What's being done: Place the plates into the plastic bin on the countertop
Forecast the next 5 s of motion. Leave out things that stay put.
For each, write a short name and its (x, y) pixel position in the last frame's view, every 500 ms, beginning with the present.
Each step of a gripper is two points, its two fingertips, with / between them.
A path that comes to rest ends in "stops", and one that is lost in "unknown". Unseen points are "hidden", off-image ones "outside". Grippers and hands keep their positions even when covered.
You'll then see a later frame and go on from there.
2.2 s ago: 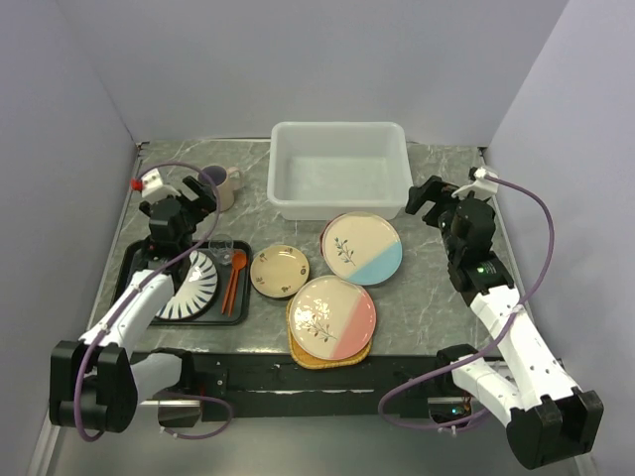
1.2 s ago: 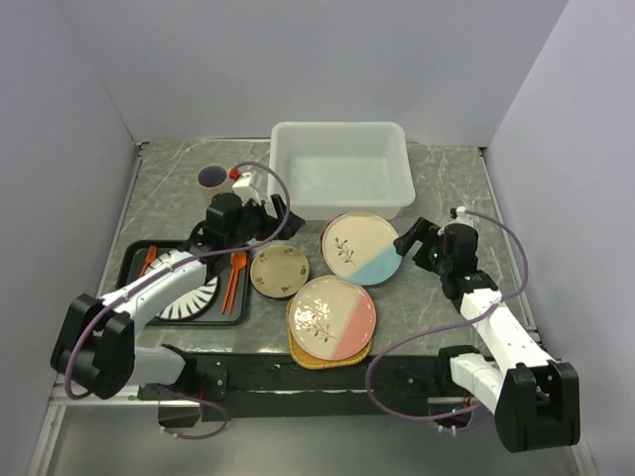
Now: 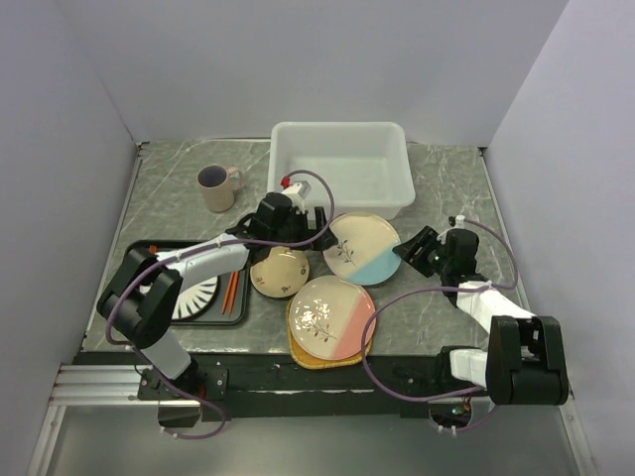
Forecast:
robot's left gripper: (311, 239)/(337, 241) (320, 238)/(346, 239) (325, 240)/(351, 242) (328, 243)/(354, 245) (329, 243)/(356, 245) (327, 243)/(354, 246) (324, 245)/(351, 247) (326, 246)/(353, 249) (325, 246)/(353, 249) (317, 232)/(347, 235) (302, 223)/(334, 225)
robot's right gripper: (394, 248)/(406, 258) (394, 248)/(404, 257) (393, 248)/(403, 256) (390, 248)/(399, 256) (388, 255)/(396, 262) (389, 252)/(394, 257) (386, 256)/(389, 259) (388, 257)/(390, 259) (389, 258)/(391, 260) (390, 257)/(391, 259) (393, 250)/(395, 251)

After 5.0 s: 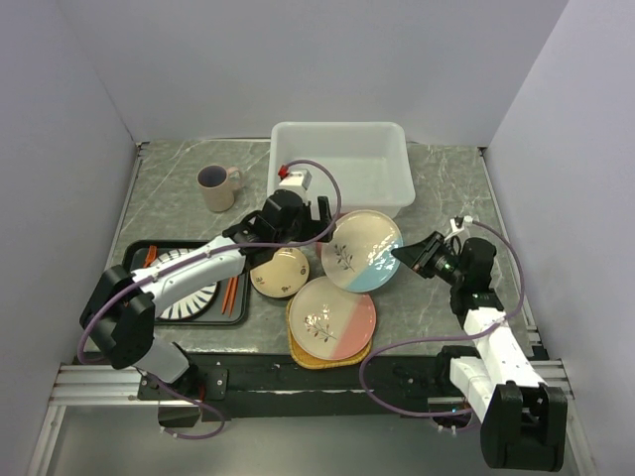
cream and blue plate: (362, 251) (359, 243) (351, 226) (339, 199) (334, 169) (329, 157) (325, 161) (326, 171) (330, 177) stops
robot's left gripper: (303, 223)/(334, 225) (275, 211)/(308, 209) (258, 215)/(289, 210) (250, 215)/(281, 211) stops
robot's right gripper: (393, 250)/(395, 251) (394, 242)/(396, 244) (378, 228)/(380, 230) (371, 192)/(373, 193) (364, 164)/(366, 167) (358, 143)/(361, 145) (352, 156)/(354, 158) (351, 162)/(353, 164) (353, 172)/(356, 174) stops

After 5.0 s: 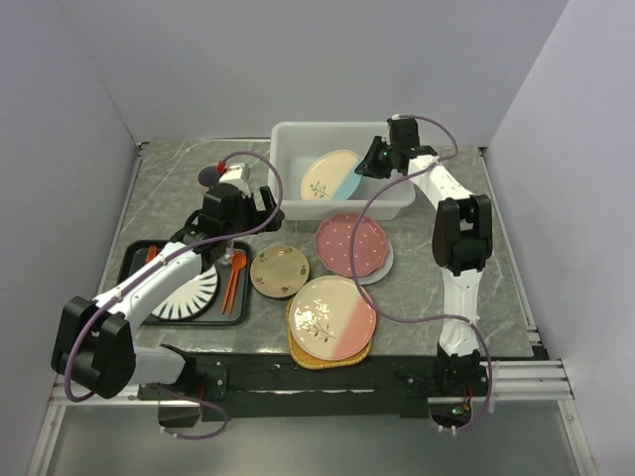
robot's left gripper: (253, 217)/(283, 214) (252, 218)/(283, 215) (254, 219)/(284, 216) (256, 220)/(286, 217) (256, 220)/(286, 217) (264, 223)/(292, 220) (281, 233)/(306, 230) (301, 250)/(323, 248) (311, 255)/(330, 253) (313, 254)/(328, 252) (324, 246)/(325, 246)
robot's right gripper: (356, 172)/(360, 174) (357, 176)/(360, 178) (361, 186)/(371, 189) (353, 171)/(379, 176) (349, 140)/(378, 145) (352, 159)/(381, 164) (361, 192)/(390, 196) (366, 210)/(394, 214) (371, 213)/(399, 217) (372, 216)/(400, 221) (372, 220)/(400, 225)

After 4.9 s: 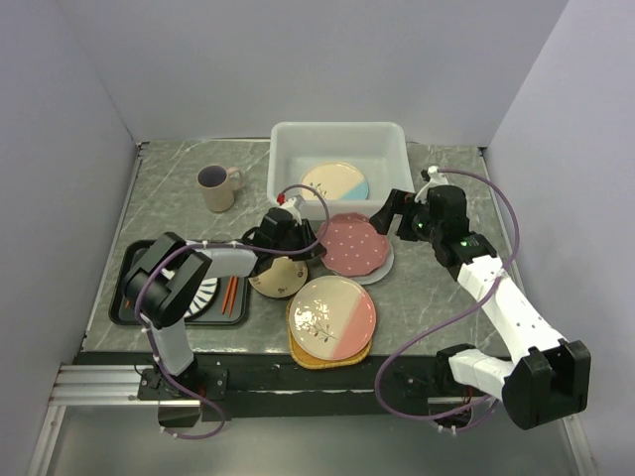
pink polka-dot plate: (353, 245) (355, 248) (353, 251) (349, 258) (345, 247) (337, 239) (338, 236) (338, 238) stops
robot's left gripper: (320, 251)/(325, 250) (323, 246)/(324, 246) (321, 248)/(321, 248) (316, 253)/(317, 253) (310, 239)/(310, 238) (301, 237)/(302, 237) (304, 234)/(305, 234) (305, 236)/(305, 236) stops
robot's right gripper: (372, 219)/(400, 224) (372, 220)/(400, 226) (371, 220)/(399, 225) (370, 220)/(398, 225) (368, 220)/(394, 225) (360, 222)/(384, 227) (354, 228)/(374, 235) (348, 229)/(364, 236) (344, 234)/(355, 238) (346, 233)/(350, 236) (346, 233)/(350, 235)

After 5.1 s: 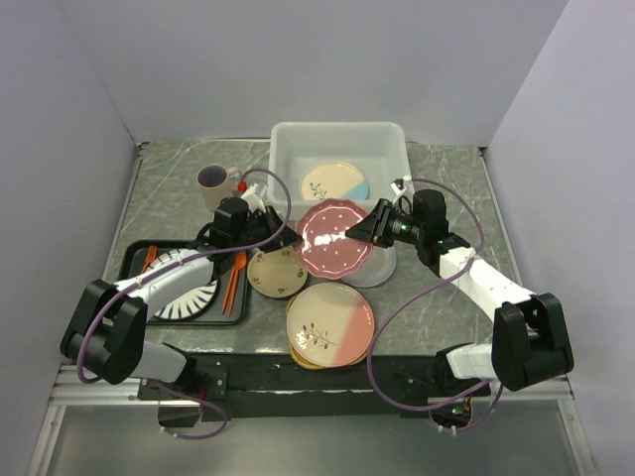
pink polka-dot plate: (333, 239) (335, 244) (337, 249) (337, 246) (334, 234) (326, 206) (321, 178) (321, 161) (324, 158) (327, 165) (330, 175)
robot's left gripper: (300, 238)/(302, 237) (296, 232)/(310, 228) (294, 228)/(314, 223) (292, 226)/(313, 220) (281, 218)/(302, 211) (270, 218)/(289, 210) (267, 217)/(285, 209) (270, 220)/(287, 213) stops
robot's right gripper: (346, 233)/(350, 235) (348, 239)/(352, 241) (349, 241)/(354, 244) (349, 242)/(354, 244) (346, 228)/(351, 230) (338, 199)/(343, 201) (331, 172)/(336, 174) (331, 152)/(336, 155) (336, 154)/(340, 158) (337, 160)/(342, 164) (342, 170)/(346, 174)

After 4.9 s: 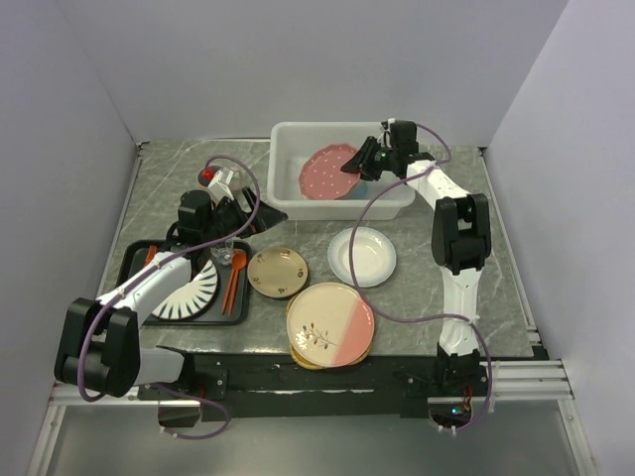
pink polka-dot plate: (330, 174) (331, 180) (333, 181) (337, 183) stops
robot's left gripper: (269, 222)/(286, 215) (268, 221)/(285, 215) (267, 221)/(285, 215) (267, 221)/(284, 214) (266, 219)/(284, 213) (266, 220)/(284, 213) (266, 220)/(284, 214) (265, 231)/(283, 224) (264, 249)/(282, 245) (271, 271)/(290, 266) (270, 283)/(291, 277)
robot's right gripper: (342, 169)/(346, 173) (342, 179)/(347, 183) (343, 180)/(348, 183) (350, 189)/(363, 195) (356, 186)/(377, 193) (358, 159)/(384, 166) (353, 158)/(379, 164) (356, 175)/(382, 180) (364, 213)/(390, 216) (367, 252)/(391, 255) (365, 273)/(387, 277)

